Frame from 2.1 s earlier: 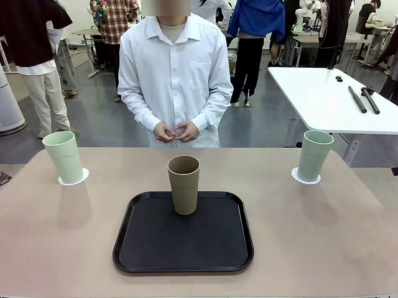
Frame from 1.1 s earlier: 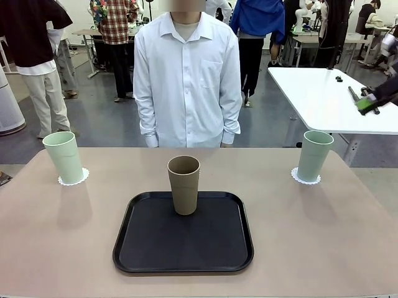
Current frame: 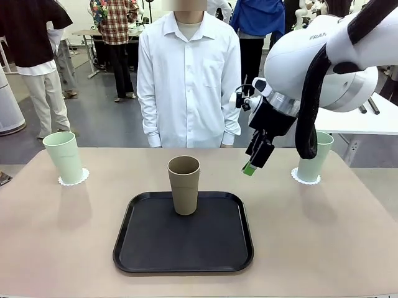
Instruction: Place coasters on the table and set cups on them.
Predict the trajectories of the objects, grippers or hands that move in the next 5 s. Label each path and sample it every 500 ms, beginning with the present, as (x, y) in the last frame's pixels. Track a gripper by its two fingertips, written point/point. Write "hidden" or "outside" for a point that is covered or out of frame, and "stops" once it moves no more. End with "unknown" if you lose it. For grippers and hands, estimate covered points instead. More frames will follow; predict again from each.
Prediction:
robot's right gripper: (249, 154)/(247, 172) (249, 153)/(246, 171) (248, 152)/(245, 170) (237, 145)/(233, 162) (237, 145)/(233, 162) (235, 143)/(231, 161) (235, 145)/(232, 163) (224, 139)/(222, 153) (222, 150)/(222, 167) (214, 171)/(215, 189) (214, 171)/(214, 189)

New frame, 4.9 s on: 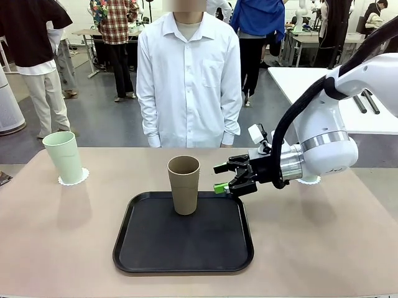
brown cup: (184, 185) (184, 185) (184, 185) (184, 185) (184, 185) (184, 185) (183, 185) (182, 175) (182, 159) (188, 143) (193, 127)
robot's right gripper: (214, 171)/(214, 189) (212, 174)/(213, 191) (205, 178)/(206, 195) (197, 179)/(198, 196) (193, 179)/(194, 196) (186, 179)/(188, 196) (179, 186)/(181, 203) (173, 194)/(174, 199) (174, 167)/(175, 182) (179, 123)/(177, 136) (180, 129)/(178, 142)

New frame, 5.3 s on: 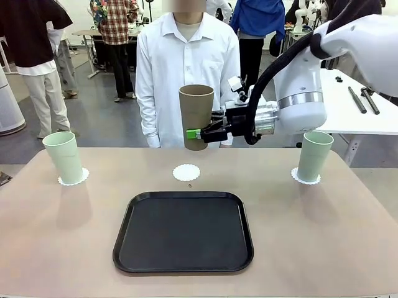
brown cup: (197, 117) (185, 124) (182, 124) (182, 124) (186, 136) (185, 145) (185, 148) (185, 150) stops
robot's right gripper: (188, 124)/(186, 134) (179, 130)/(178, 138) (176, 130)/(174, 138) (176, 130)/(174, 138) (179, 140)/(180, 151) (178, 150)/(179, 160) (178, 152)/(179, 161) (177, 157)/(179, 165) (178, 157)/(179, 166) (179, 158)/(181, 168) (179, 160)/(182, 171)

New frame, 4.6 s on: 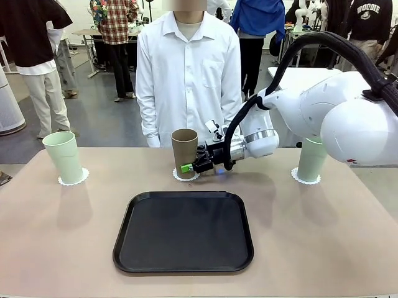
robot's right gripper: (179, 158)/(181, 168) (180, 161)/(183, 171) (182, 160)/(184, 170) (187, 158)/(190, 168) (198, 160)/(199, 169) (224, 147)/(215, 152) (247, 146)/(228, 150) (231, 129)/(205, 131) (229, 126)/(203, 128) (230, 126)/(203, 128) (236, 127)/(209, 129)

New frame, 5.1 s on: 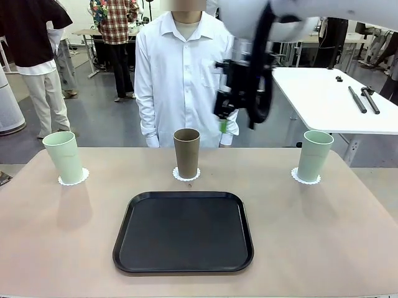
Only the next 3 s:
robot's right gripper: (248, 128)/(221, 131) (336, 164)/(305, 161) (351, 167)/(319, 162) (336, 164)/(311, 152) (368, 176)/(364, 147) (383, 187)/(386, 158) (388, 189)/(393, 160)

